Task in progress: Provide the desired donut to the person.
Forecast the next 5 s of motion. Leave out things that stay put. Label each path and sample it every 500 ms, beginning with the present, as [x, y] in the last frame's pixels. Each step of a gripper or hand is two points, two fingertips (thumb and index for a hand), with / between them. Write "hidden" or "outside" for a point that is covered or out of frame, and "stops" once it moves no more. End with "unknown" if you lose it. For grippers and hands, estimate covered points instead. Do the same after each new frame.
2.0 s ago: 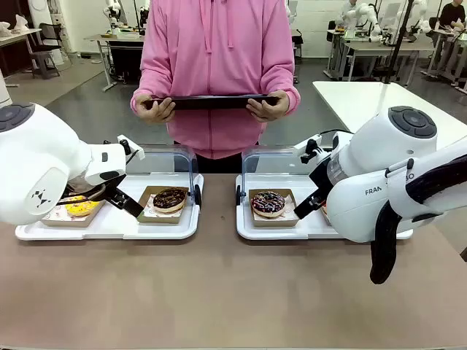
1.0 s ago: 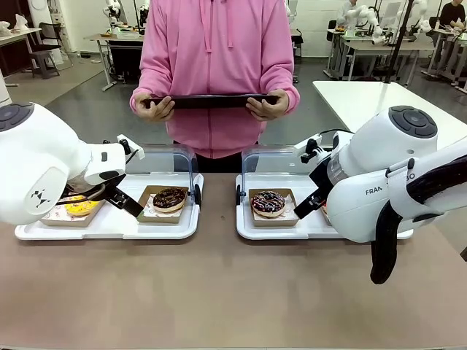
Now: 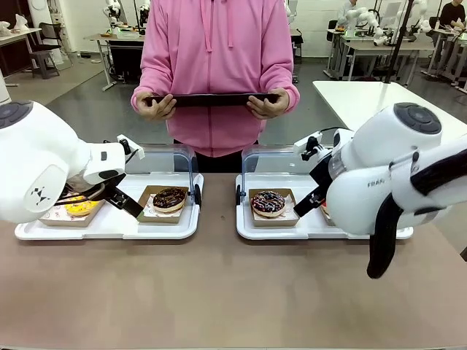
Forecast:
hand on the left: [152, 96]/[171, 96] [153, 96]/[172, 96] [153, 96]/[173, 97] [155, 97]/[174, 98] [157, 97]/[177, 99] [160, 97]/[180, 98] [159, 95]/[178, 97] [153, 92]/[168, 93] [159, 116]/[159, 133] [159, 124]/[156, 143] [160, 125]/[156, 144]
hand on the right: [269, 92]/[250, 97] [269, 93]/[250, 98] [270, 94]/[251, 99] [271, 94]/[252, 101] [273, 95]/[254, 101] [276, 95]/[257, 101] [276, 94]/[259, 101] [272, 94]/[262, 101] [268, 94]/[260, 101] stops
robot's left gripper: [140, 216]/[116, 200] [94, 187]/[77, 174] [36, 169]/[29, 153] [26, 157]/[18, 142] stops
robot's right gripper: [322, 196]/[298, 213] [374, 159]/[361, 178] [382, 144]/[378, 163] [378, 135]/[373, 153] [389, 141]/[381, 158] [398, 146]/[388, 162] [398, 144]/[387, 159] stops

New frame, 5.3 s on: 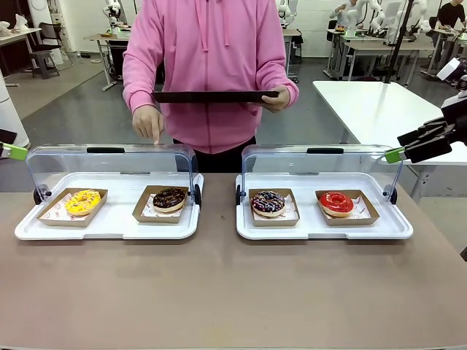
chocolate donut in cardboard box: [162, 203] [162, 203] [162, 203] [162, 203] [162, 203] [162, 203] [162, 203] [162, 203] [163, 203] [161, 199] [151, 197]
black serving tray: [214, 97] [223, 97] [224, 97] [223, 97] [223, 97] stops
hand on the right: [270, 90]/[262, 97] [278, 91]/[269, 100] stops
robot's left gripper: [26, 156]/[17, 140] [81, 193]/[83, 163] [125, 209]/[135, 181] [130, 221]/[139, 196] [132, 223]/[140, 198] [135, 222]/[142, 196] [134, 225]/[141, 200] [139, 215]/[140, 212] [143, 222]/[145, 213] [144, 216]/[144, 216] [131, 214]/[131, 213]

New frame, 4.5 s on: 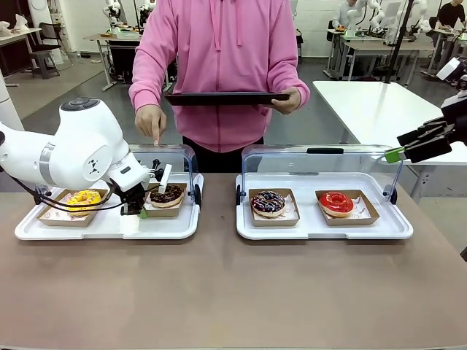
chocolate donut in cardboard box: [161, 199] [151, 197] [136, 187] [119, 173] [108, 163] stops
black serving tray: [226, 98] [227, 98] [226, 98] [226, 98] [225, 99] [222, 101] [219, 103] [215, 111] [210, 123] [206, 133] [205, 134]
hand on the left: [164, 126]/[156, 144] [164, 126]/[156, 144] [164, 126]/[156, 144] [163, 125]/[159, 142] [162, 120]/[161, 136] [161, 111]/[161, 124] [161, 102]/[161, 113] [154, 104]/[156, 116] [143, 113]/[147, 127] [133, 121]/[140, 137] [131, 122]/[139, 137]
hand on the right: [281, 92]/[271, 101] [282, 91]/[272, 100] [282, 91]/[272, 99] [282, 92]/[272, 100] [281, 92]/[273, 102] [279, 93]/[274, 104] [277, 93]/[275, 106] [277, 102]/[276, 115] [279, 115]/[277, 128] [280, 126]/[277, 139] [279, 128]/[277, 139]
robot's left gripper: [144, 216]/[144, 216] [131, 214]/[131, 213] [113, 207]/[113, 207] [80, 193]/[80, 193] [75, 183]/[75, 183] stops

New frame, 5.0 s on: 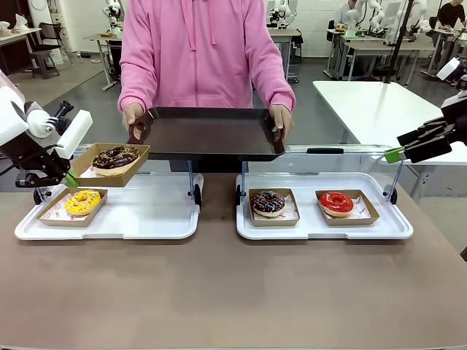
chocolate donut in cardboard box: [109, 164] [109, 164] [125, 134] [160, 123] [176, 119] [177, 124] [177, 128] [176, 128] [178, 124] [181, 118] [185, 113]
black serving tray: [205, 134] [206, 135] [206, 135] [206, 135] [206, 135] [206, 135] [206, 135] [206, 135] [207, 131] [209, 124] [211, 119]
hand on the left: [131, 122]/[139, 137] [131, 122]/[139, 138] [131, 122]/[139, 138] [131, 122]/[139, 138] [131, 122]/[139, 138] [131, 122]/[139, 138] [131, 122]/[139, 138] [131, 122]/[139, 138] [136, 119]/[143, 133] [144, 113]/[149, 126] [151, 106]/[154, 120]
hand on the right: [279, 128]/[277, 139] [279, 129]/[277, 141] [279, 129]/[277, 141] [279, 129]/[277, 141] [279, 129]/[277, 141] [279, 129]/[277, 141] [279, 129]/[277, 141] [279, 128]/[277, 141] [279, 123]/[278, 136] [277, 116]/[278, 129] [275, 112]/[276, 124]
robot's left gripper: [75, 185]/[76, 185] [75, 185]/[76, 184] [90, 151]/[90, 151] [135, 135]/[135, 134] [155, 129]/[155, 129] [156, 140]/[159, 128] [149, 141]/[156, 124] stops

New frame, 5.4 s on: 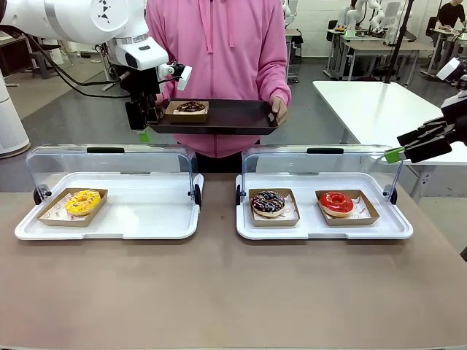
hand on the left: [154, 104]/[155, 117] [153, 103]/[153, 117] [155, 103]/[154, 116] [157, 106]/[152, 115] [159, 111]/[152, 116] [160, 112]/[151, 116] [161, 112]/[151, 115] [161, 111]/[152, 114] [161, 110]/[151, 114] [160, 110]/[151, 114] [157, 108]/[149, 113]
hand on the right: [274, 111]/[276, 122] [274, 111]/[276, 122] [269, 116]/[277, 122] [269, 117]/[277, 122] [269, 119]/[277, 122] [268, 119]/[277, 121] [267, 118]/[277, 121] [267, 117]/[277, 120] [267, 115]/[276, 120] stops
robot's left gripper: [146, 141]/[154, 123] [134, 138]/[141, 121] [82, 160]/[89, 142] [58, 174]/[59, 149] [48, 164]/[43, 140] [49, 160]/[42, 137] [51, 157]/[43, 135] [50, 156]/[42, 134] [45, 154]/[36, 134] [40, 154]/[29, 134] [39, 155]/[29, 135]

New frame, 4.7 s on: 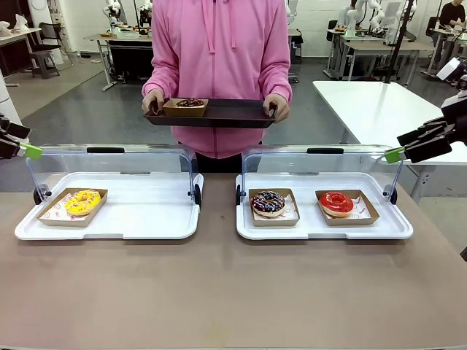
chocolate donut in cardboard box: [185, 106] [183, 105] [178, 104] [170, 103] [161, 101] [168, 100] [170, 98] [169, 97] [170, 96] [173, 96] [175, 96]
black serving tray: [211, 113] [208, 111] [202, 109] [194, 108] [185, 107] [192, 105] [194, 104] [192, 102] [193, 102] [195, 103] [198, 103]
hand on the left: [160, 109]/[150, 114] [156, 107]/[148, 113] [150, 104]/[144, 111] [142, 102]/[138, 110] [134, 101]/[129, 109] [141, 100]/[135, 107] [143, 98]/[137, 105] [142, 95]/[137, 103] [144, 95]/[139, 102] [146, 95]/[141, 102] [149, 96]/[144, 102]
hand on the right: [266, 114]/[275, 120] [264, 112]/[271, 119] [272, 123]/[280, 134] [278, 133]/[287, 150] [272, 134]/[283, 150] stops
robot's right gripper: [399, 143]/[387, 158] [399, 143]/[387, 158] [399, 143]/[387, 158] [399, 143]/[387, 158] [399, 143]/[387, 158] [399, 143]/[387, 158] [399, 143]/[387, 158] [382, 142]/[372, 161] [301, 169]/[297, 201] [290, 193]/[291, 222] [286, 198]/[289, 224]

